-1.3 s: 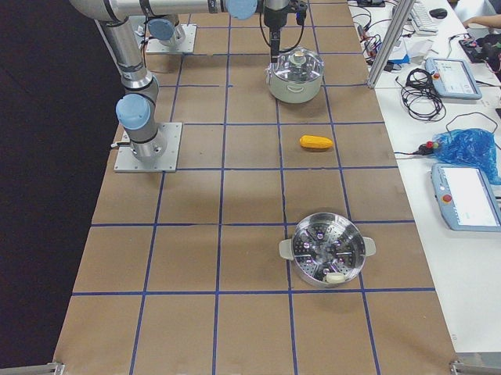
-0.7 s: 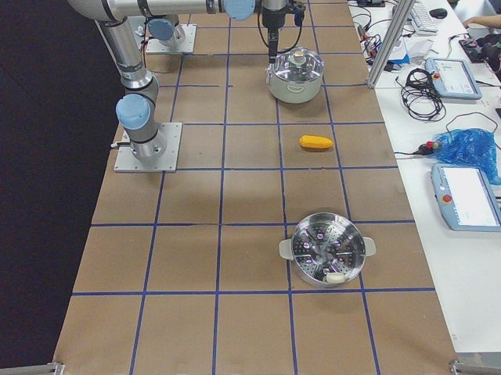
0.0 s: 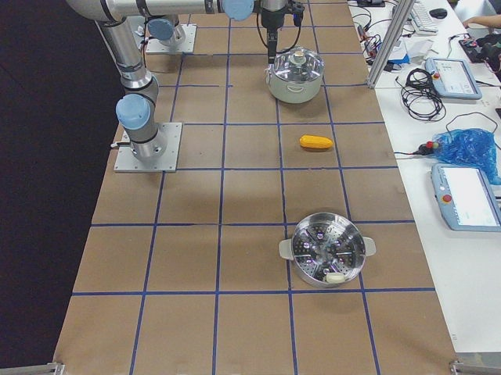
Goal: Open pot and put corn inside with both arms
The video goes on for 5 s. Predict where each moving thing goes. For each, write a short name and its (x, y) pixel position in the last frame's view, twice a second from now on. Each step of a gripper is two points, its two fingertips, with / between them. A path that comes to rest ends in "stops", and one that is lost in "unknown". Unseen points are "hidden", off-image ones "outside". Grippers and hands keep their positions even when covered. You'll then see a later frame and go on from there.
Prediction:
glass pot lid: (297, 63) (297, 63) (297, 63) (297, 62) (298, 61) (298, 60) (299, 55) (298, 42) (297, 30) (295, 25) (294, 31)
left gripper: (271, 64)/(271, 59) (271, 64)/(271, 59) (271, 64)/(271, 59) (270, 64)/(270, 59) (270, 64)/(270, 59) (270, 64)/(270, 59) (274, 69)/(274, 65) (288, 88)/(289, 83) (303, 107)/(303, 101) (312, 124)/(312, 117) (315, 139)/(314, 130)
right gripper: outside outside outside (301, 51)/(300, 46) (301, 52)/(300, 47) (301, 53)/(300, 48) (301, 50)/(300, 45) (300, 37)/(300, 33) (300, 24)/(299, 20) (299, 17)/(298, 13) outside

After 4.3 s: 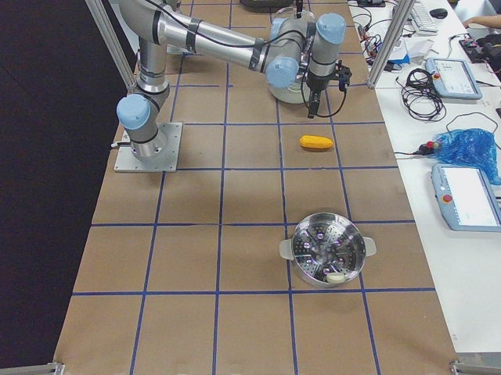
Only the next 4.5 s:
glass pot lid: (296, 23) (295, 28) (294, 34) stops
yellow corn cob: (316, 142) (316, 142) (316, 142) (313, 118) (309, 85) (304, 67) (298, 71) (296, 74) stops
left gripper: (311, 118)/(312, 111) (314, 133)/(314, 124) (316, 148)/(316, 138) (314, 127)/(313, 117) (309, 92)/(309, 83) (304, 73)/(304, 65) (298, 76)/(298, 68) (297, 72)/(297, 65) (299, 66)/(299, 59) (283, 60)/(283, 55)

